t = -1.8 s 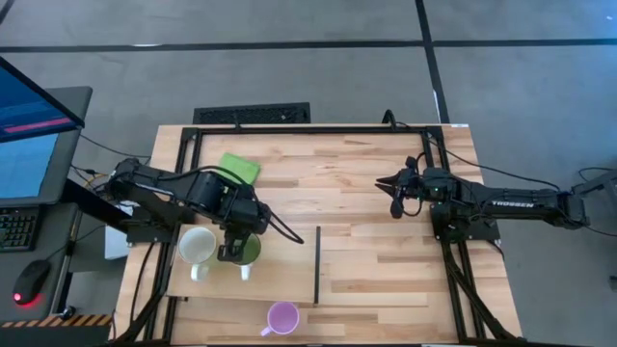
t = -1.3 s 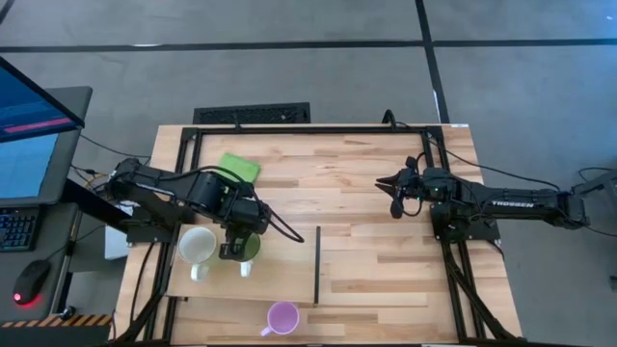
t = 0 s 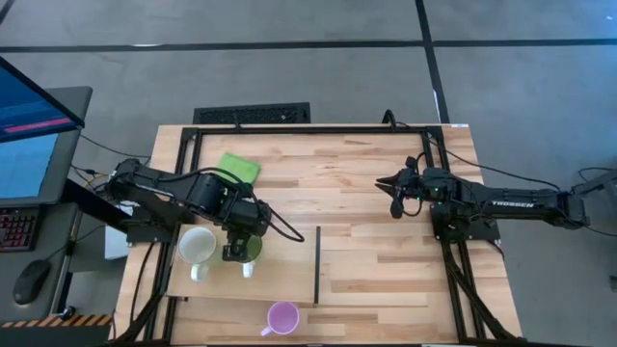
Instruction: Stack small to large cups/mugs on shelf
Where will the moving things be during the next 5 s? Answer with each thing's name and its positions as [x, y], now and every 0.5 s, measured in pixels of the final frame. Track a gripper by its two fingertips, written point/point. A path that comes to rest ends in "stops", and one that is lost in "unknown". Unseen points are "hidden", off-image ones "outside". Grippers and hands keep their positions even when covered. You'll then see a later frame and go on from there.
robot's left gripper: [249, 229]/[249, 231] [250, 225]/[249, 231] [249, 224]/[248, 238] [248, 221]/[247, 236] [235, 185]/[236, 201] [226, 190]/[229, 206] [217, 192]/[220, 207] [221, 249]/[212, 266] [231, 307]/[218, 323] [247, 327]/[237, 345] [257, 325]/[251, 344]

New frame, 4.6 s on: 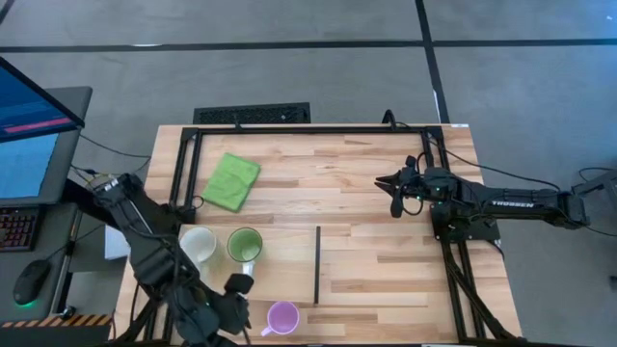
robot's left gripper: [250, 329]/outside [259, 325]/[253, 344] [266, 318]/[262, 335] [270, 324]/[267, 342] [271, 332]/outside [271, 339]/outside [268, 334]/outside [269, 339]/outside [273, 331]/[267, 345] [279, 329]/[271, 343] [280, 329]/[270, 340]

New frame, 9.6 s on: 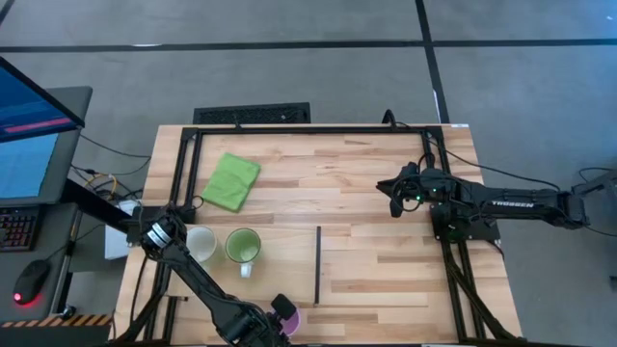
purple mug: [284, 320] [282, 319] [280, 319] [278, 318] [278, 322] [281, 309] [285, 272] [288, 250] hidden hidden hidden
robot's left gripper: [278, 331]/[278, 331] [277, 330]/[277, 330] [273, 327]/[273, 327] [271, 336]/[271, 336] outside [273, 318]/[273, 318] [287, 278]/[287, 278] [290, 264]/[290, 264] [291, 262]/[291, 262] [289, 265]/[289, 265] [291, 265]/[291, 268]

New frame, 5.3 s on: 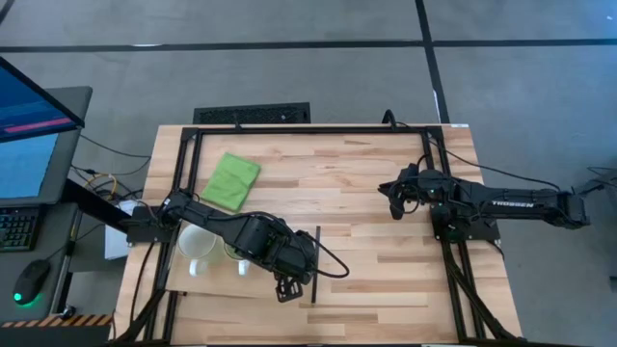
robot's left gripper: [290, 265]/[291, 268] [290, 264]/[292, 267] [289, 262]/[292, 274] [292, 253]/[294, 267] [263, 216]/[264, 231] [239, 194]/[243, 208] [220, 173]/[226, 184] [218, 172]/[223, 184] [209, 159]/[215, 169] [194, 147]/[201, 155] [191, 146]/[200, 152]
robot's right gripper: [377, 189]/[379, 185] [377, 189]/[379, 185] [377, 189]/[379, 185] [378, 189]/[379, 186] [375, 185]/[377, 181] [374, 174]/[375, 169] [376, 167]/[378, 162] [380, 157]/[382, 152] [380, 157]/[382, 153] [387, 146]/[389, 141] [391, 143]/[394, 138]

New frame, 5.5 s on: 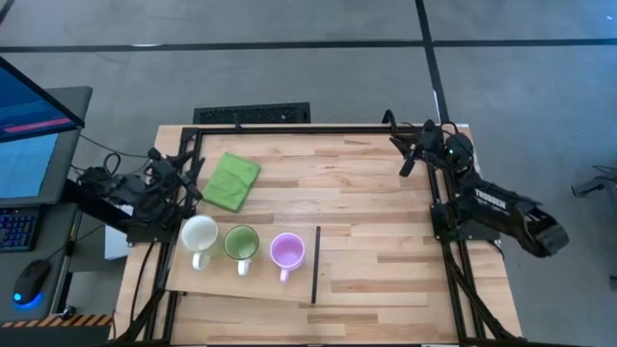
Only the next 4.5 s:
robot's left gripper: [198, 151]/[206, 158] [197, 150]/[205, 157] [198, 150]/[206, 158] [200, 152]/[208, 160] [213, 167]/[218, 177] [211, 163]/[216, 173] [212, 164]/[217, 174] [210, 162]/[215, 171] [209, 162]/[215, 171] [211, 157]/[216, 165]
robot's right gripper: [389, 138]/[391, 134] [398, 138]/[398, 137] [396, 146]/[396, 146] [400, 151]/[400, 151] stops

